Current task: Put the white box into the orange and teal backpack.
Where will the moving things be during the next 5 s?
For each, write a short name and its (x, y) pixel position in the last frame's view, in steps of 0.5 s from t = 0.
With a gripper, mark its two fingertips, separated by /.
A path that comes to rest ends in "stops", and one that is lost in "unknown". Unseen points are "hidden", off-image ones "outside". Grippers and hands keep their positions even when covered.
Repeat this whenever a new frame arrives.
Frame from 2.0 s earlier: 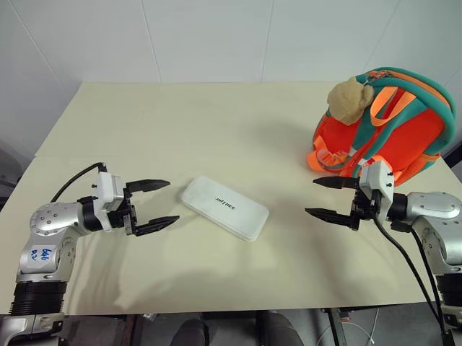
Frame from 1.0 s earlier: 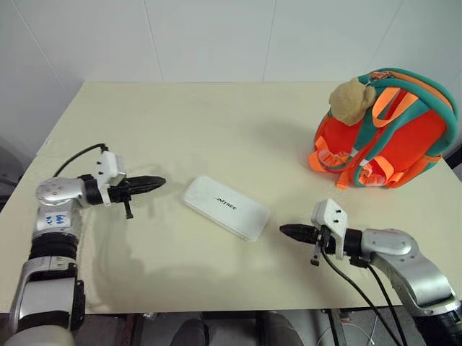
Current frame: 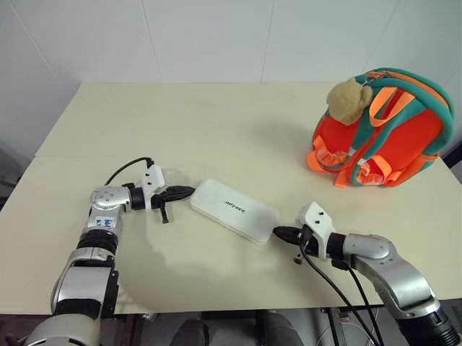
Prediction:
white box: (235, 211) (237, 215) (243, 212) (243, 213) (243, 213) (243, 213) (244, 214) (237, 210) (235, 212) (232, 215) (224, 215)
left gripper: (195, 189)/(195, 191) (193, 210)/(193, 212) (198, 210)/(198, 213) (183, 213)/(183, 215) (170, 199)/(180, 211) (189, 207)/(199, 214) (201, 207)/(212, 214) (208, 208)/(219, 213) (213, 209)/(225, 213) (212, 213)/(222, 217) (202, 216)/(211, 220)
right gripper: (274, 229)/(274, 231) (282, 220)/(282, 222) (287, 213)/(287, 216) (297, 215)/(295, 222) (305, 190)/(293, 202) (290, 215)/(281, 221) (287, 213)/(274, 223) (280, 212)/(266, 223) (279, 217)/(267, 228) (280, 221)/(270, 234) (315, 203)/(302, 216)

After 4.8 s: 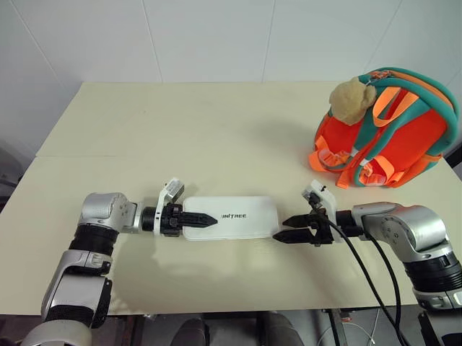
white box: (230, 218) (214, 210) (214, 212) (208, 214) (191, 207) (173, 203) (160, 198) (164, 168) (181, 148) (191, 157) (225, 156)
orange and teal backpack: (385, 130) (385, 130) (385, 130) (378, 128) (340, 136) (298, 162) (288, 178) (291, 181) stops
tan plush bear keychain: (350, 101) (350, 101) (350, 101) (342, 100) (290, 116) (252, 155) (254, 176) (259, 181) stops
left gripper: (208, 217)/(218, 221) (193, 215)/(201, 218) (193, 216)/(201, 220) (189, 219)/(196, 222) (174, 213)/(181, 215) (158, 210)/(164, 211) (148, 208)/(153, 209) (150, 186)/(155, 187) (163, 163)/(168, 169) (173, 158)/(176, 173) (212, 154)/(211, 170)
right gripper: (282, 223)/(272, 236) (366, 173)/(346, 185) (396, 128)/(370, 136) (368, 129)/(350, 134) (315, 141)/(298, 146) (293, 173)/(279, 184) (300, 194)/(288, 208) (301, 200)/(289, 215) (298, 204)/(287, 219) (296, 204)/(284, 219) (293, 204)/(281, 218)

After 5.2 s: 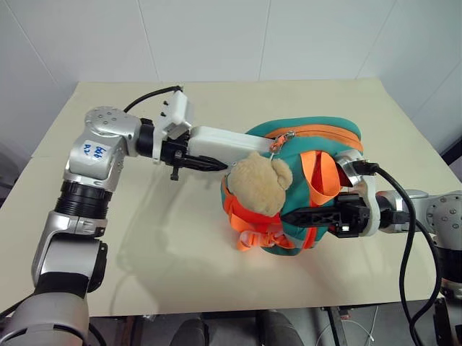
orange and teal backpack: (289, 182) (295, 184) (289, 187) (289, 187) (287, 185) (287, 186) (285, 187) (280, 185) (280, 183) (284, 181) (288, 181)
tan plush bear keychain: (259, 183) (261, 185) (259, 193) (259, 192) (266, 192) (276, 197) (256, 190) (203, 181) (190, 193) (197, 203) (204, 199)
left gripper: (231, 151)/(228, 167) (272, 168)/(266, 183) (258, 157)/(250, 193) (212, 154)/(205, 190) (255, 159)/(247, 201) (274, 172)/(270, 218) (253, 173)/(250, 197) (200, 170)/(198, 184) (182, 180)/(182, 198) (180, 190)/(181, 215) (174, 195)/(178, 228)
right gripper: (292, 203)/(280, 218) (289, 203)/(277, 218) (285, 206)/(273, 221) (285, 205)/(273, 219) (282, 204)/(269, 218) (280, 204)/(268, 218) (279, 203)/(267, 217) (277, 203)/(265, 217) (284, 203)/(271, 219) (295, 203)/(282, 222) (308, 204)/(298, 226)

